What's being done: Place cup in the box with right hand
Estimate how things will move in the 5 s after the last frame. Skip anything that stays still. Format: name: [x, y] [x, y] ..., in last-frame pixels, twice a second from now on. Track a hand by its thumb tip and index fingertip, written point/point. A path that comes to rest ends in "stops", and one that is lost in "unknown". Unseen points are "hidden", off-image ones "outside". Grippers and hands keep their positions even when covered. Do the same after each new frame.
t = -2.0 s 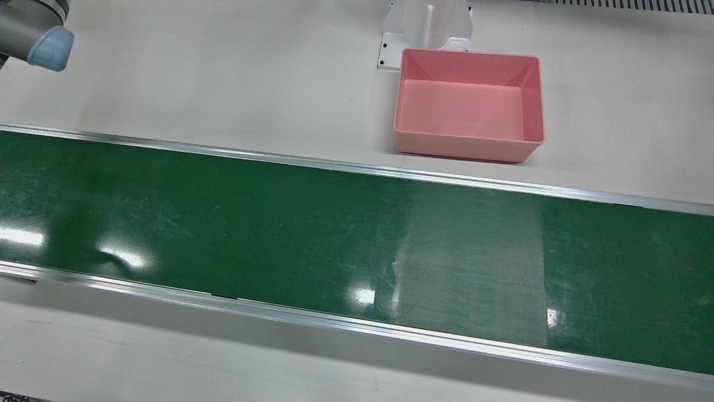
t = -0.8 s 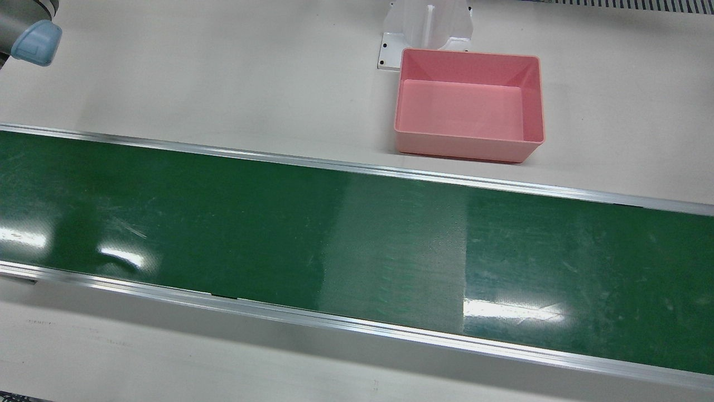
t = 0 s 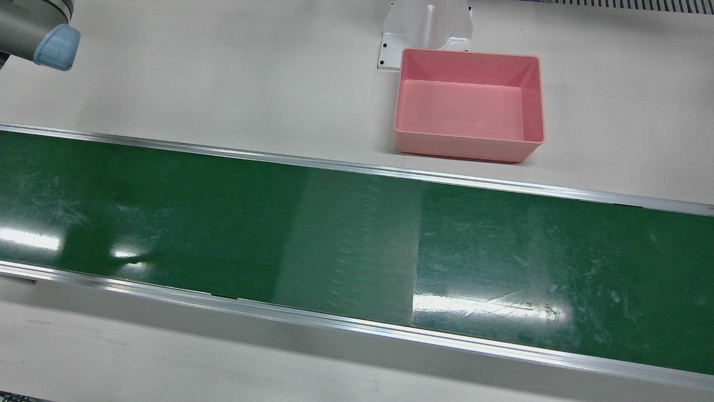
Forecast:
light blue plastic cup: hidden hidden hidden [706, 265] [671, 260] [637, 255] [601, 249] [562, 244] [527, 239] [491, 234] [453, 230]
five-fingered robot hand: outside outside outside [12, 152]/[0, 251] outside outside outside outside outside [19, 137]/[0, 239] [46, 140]/[0, 237]

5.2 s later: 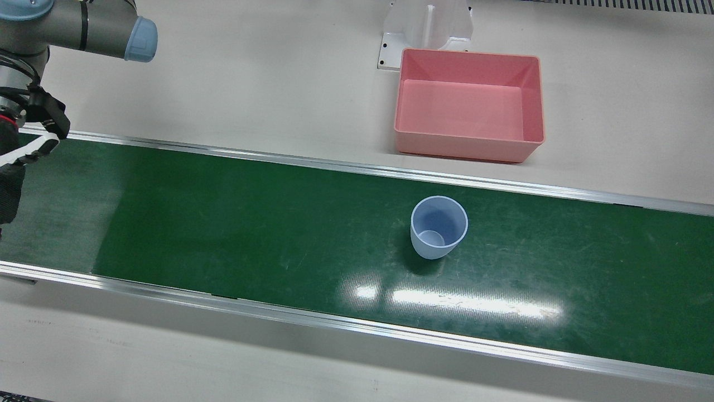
light blue plastic cup: [438, 228] [403, 222] [368, 217] [333, 212] [301, 209] [271, 205] [240, 201] [213, 197] [191, 193] [183, 186] [185, 161]
five-fingered robot hand: [57, 142]/[0, 236] [129, 126]/[68, 247] [172, 122]/[107, 249] [192, 127]/[125, 242] [205, 131]/[140, 242] [213, 134]/[154, 244] [222, 137]/[168, 247] [229, 139]/[182, 244] [232, 143]/[195, 236] [228, 151]/[201, 222] [217, 133]/[196, 203]

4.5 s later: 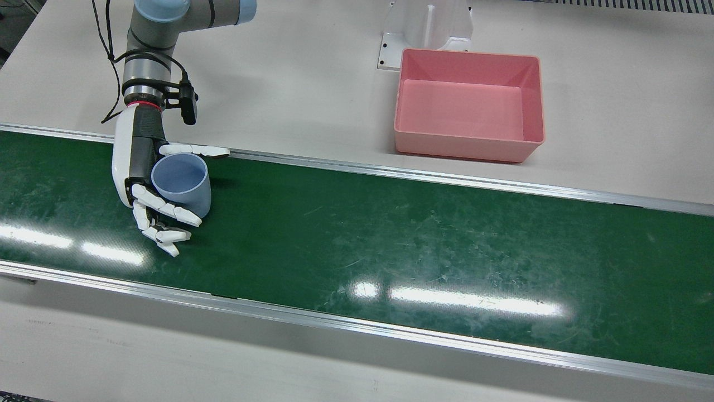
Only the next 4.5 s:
light blue plastic cup: [183, 186] [185, 162] [195, 135] [278, 98] [360, 61] [419, 41] [418, 67] [418, 93] [421, 96] [424, 92]
five-fingered robot hand: [229, 152]/[201, 222] [217, 134]/[196, 204] [215, 113]/[202, 182] [296, 74]/[294, 135] [377, 36]/[385, 88] [438, 10]/[454, 54] [443, 18]/[461, 55] [448, 26]/[468, 57] [377, 51]/[389, 76] [324, 68]/[328, 90]

